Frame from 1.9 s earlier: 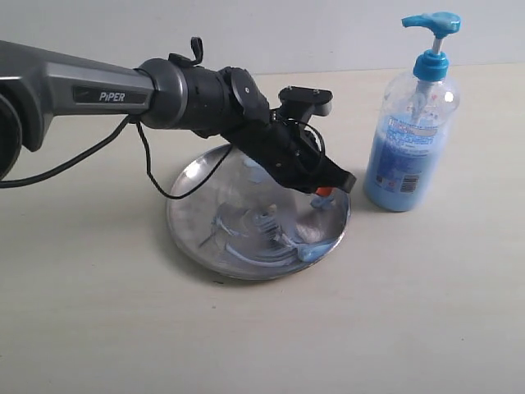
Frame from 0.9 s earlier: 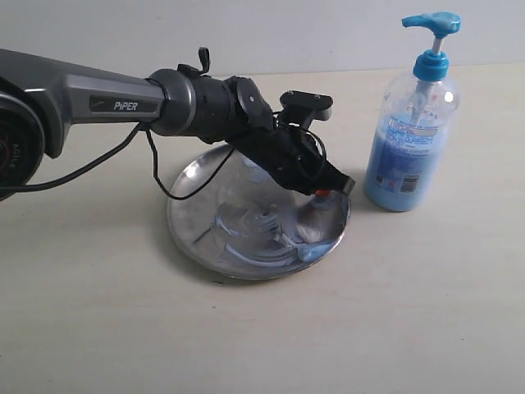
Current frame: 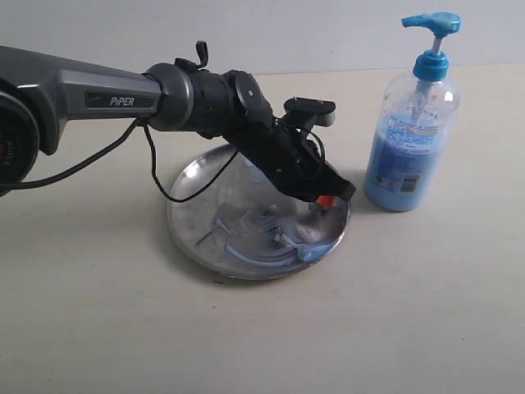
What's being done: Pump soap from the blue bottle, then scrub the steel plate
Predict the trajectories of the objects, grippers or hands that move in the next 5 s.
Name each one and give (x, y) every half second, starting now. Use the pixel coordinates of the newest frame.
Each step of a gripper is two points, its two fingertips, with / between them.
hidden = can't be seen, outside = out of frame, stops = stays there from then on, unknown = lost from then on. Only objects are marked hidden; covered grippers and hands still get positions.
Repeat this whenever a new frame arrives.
robot's left gripper: (340, 201)/(341, 202) (333, 192)/(333, 192) (318, 207)/(319, 207) (342, 198)/(343, 198) (345, 212)/(346, 212) (328, 198)/(329, 198) (319, 201)/(319, 201) (328, 216)/(329, 216) (341, 198)/(342, 198) (325, 213)/(326, 213) (336, 199)/(337, 199)

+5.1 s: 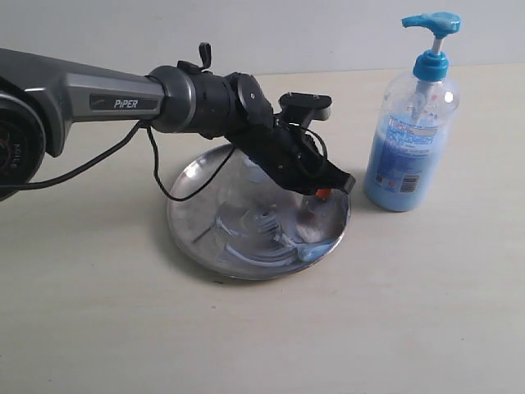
robot's left gripper: (335, 197)/(335, 197) (315, 205)/(316, 205) (338, 212)/(338, 212) (324, 200)/(325, 200) (326, 213)/(327, 213) (343, 202)/(344, 203) (330, 205)/(331, 206) (337, 213)/(338, 213) (338, 197)/(339, 197) (331, 220)/(332, 220) (318, 187)/(318, 188)

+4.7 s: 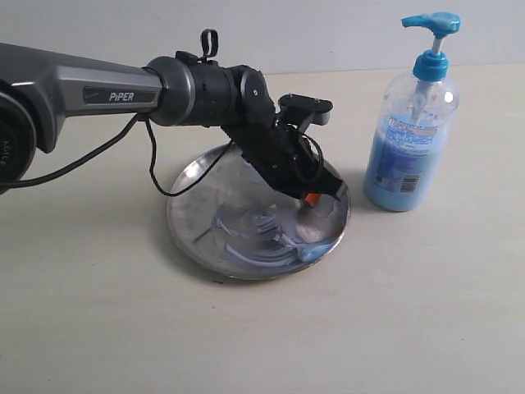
robot's left gripper: (321, 206)/(322, 206) (327, 143)/(328, 143) (326, 82)/(327, 83) (248, 89)/(249, 89) (119, 59)/(120, 59) outside outside outside outside outside outside

